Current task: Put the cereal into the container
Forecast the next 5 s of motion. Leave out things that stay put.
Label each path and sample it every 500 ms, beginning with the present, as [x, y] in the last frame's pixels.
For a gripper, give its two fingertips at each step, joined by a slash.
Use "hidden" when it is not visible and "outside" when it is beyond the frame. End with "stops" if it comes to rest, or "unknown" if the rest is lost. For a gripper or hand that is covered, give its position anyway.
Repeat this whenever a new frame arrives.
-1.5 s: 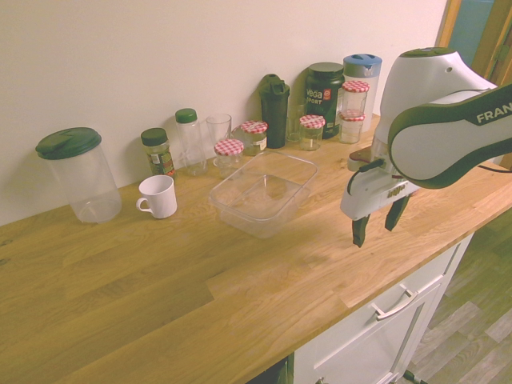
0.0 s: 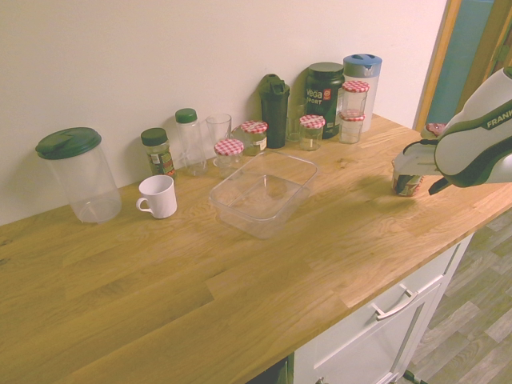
small cereal cup: [409, 179] [409, 174] [401, 171] [400, 169] [396, 160] [385, 137] [317, 142] [279, 161] [275, 174] [278, 179] [276, 183]
robot gripper: [398, 191]/[431, 194] [394, 177]/[426, 175] [385, 173]/[417, 170] [385, 171]/[416, 167] [382, 161]/[410, 157] [370, 139]/[400, 134] [302, 145]/[331, 138] [266, 166]/[292, 157] [263, 178]/[287, 169] [266, 185]/[290, 175] [265, 190]/[289, 179]

